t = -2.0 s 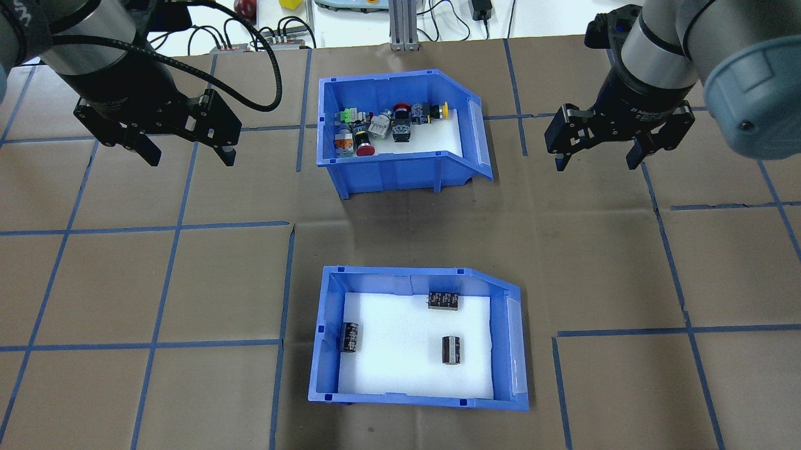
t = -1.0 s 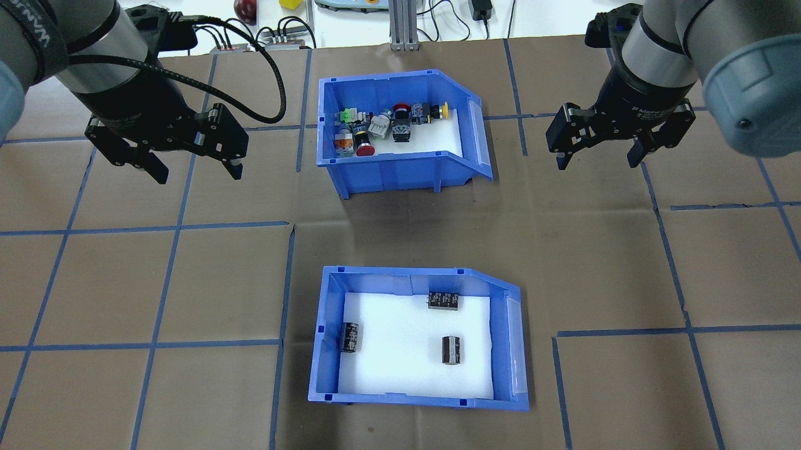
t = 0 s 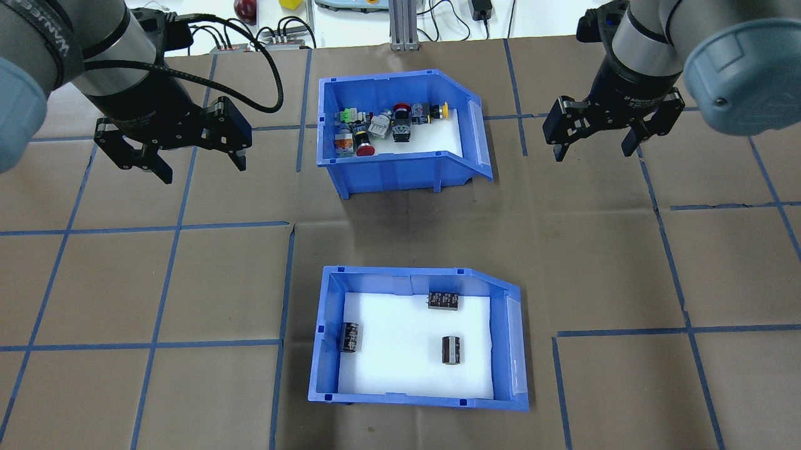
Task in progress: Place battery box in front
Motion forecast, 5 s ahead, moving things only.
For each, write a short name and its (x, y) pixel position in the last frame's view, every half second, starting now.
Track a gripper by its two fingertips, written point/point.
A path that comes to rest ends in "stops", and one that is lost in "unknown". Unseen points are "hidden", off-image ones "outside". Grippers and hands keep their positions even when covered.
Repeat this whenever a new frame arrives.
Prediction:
blue bin with colourful push buttons: (402, 132) (402, 132) (402, 132) (402, 132) (402, 132) (402, 132) (402, 132) (402, 133) (405, 131) (420, 98) (504, 71)
blue bin with black batteries: (417, 337) (417, 337) (417, 337) (417, 337) (417, 337) (417, 337) (417, 337) (417, 337) (418, 335) (425, 320) (404, 272)
robot's left gripper: (173, 177)/(240, 165) (178, 207)/(240, 171) (216, 281)/(253, 226) (288, 340)/(310, 276) (330, 421)/(341, 350) (366, 449)/(370, 378) (382, 436)/(386, 374) (385, 420)/(387, 382) (391, 398)/(391, 397) (407, 379)/(407, 379) (386, 332)/(386, 332)
robot's right gripper: (560, 156)/(623, 152) (551, 149)/(604, 132) (512, 141)/(542, 108) (463, 152)/(471, 111) (418, 165)/(412, 121) (395, 174)/(388, 132) (392, 186)/(387, 153) (385, 184)/(384, 176) (384, 168)/(383, 165) (399, 136)/(399, 133) (480, 106)/(480, 102)

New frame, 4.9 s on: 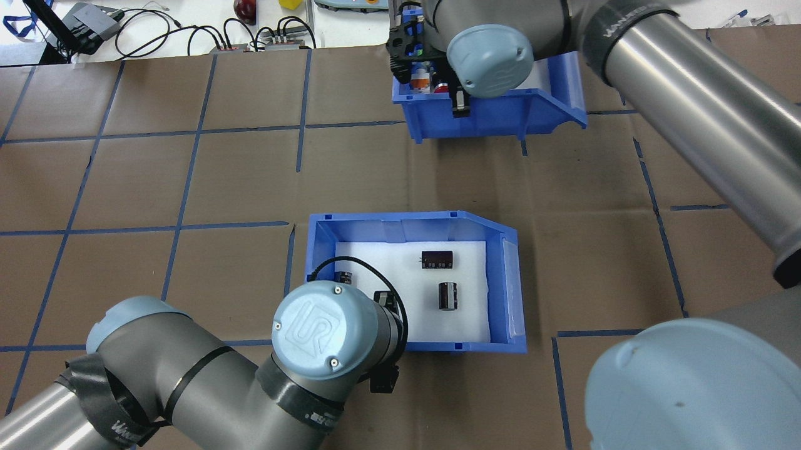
blue bin with colourful push buttons: (486, 72) (582, 62) (630, 85) (665, 111) (666, 134) (663, 148) (659, 168) (649, 200) (610, 241) (547, 257) (500, 272)
blue bin with black batteries: (414, 283) (360, 229) (375, 180) (401, 136) (413, 127) stops
robot's left gripper: (395, 344)/(395, 344) (339, 283)/(339, 283) (338, 223)/(338, 223) (387, 174)/(387, 174) (403, 169)/(403, 163) (404, 179)/(402, 150) (396, 178)/(402, 140) (342, 179)/(371, 137) (248, 164)/(303, 137) (143, 174)/(210, 166) (115, 203)/(185, 203)
robot's right gripper: (463, 110)/(463, 107) (556, 96)/(555, 93) (620, 106)/(619, 103) (657, 146)/(656, 142) (658, 173)/(656, 169) (656, 190)/(655, 186) (653, 208)/(652, 204) (643, 249)/(641, 244) (593, 291)/(592, 286) (526, 314)/(525, 308) (467, 337)/(467, 330)

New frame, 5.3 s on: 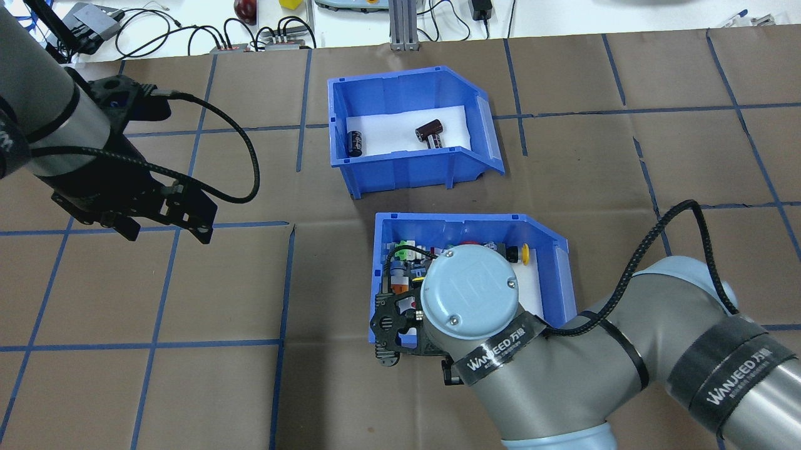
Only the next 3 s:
blue bin with colourful push buttons: (473, 283) (458, 294) stops
robot's left gripper: (140, 233)/(207, 237) (173, 250)/(240, 260) (168, 241)/(236, 252) (165, 233)/(235, 240) stops
robot's right gripper: (446, 346)/(445, 339) (435, 365)/(432, 333) (437, 376)/(430, 316) (441, 353)/(436, 291) (488, 297)/(493, 237) (550, 219)/(586, 175) (561, 172)/(624, 155)

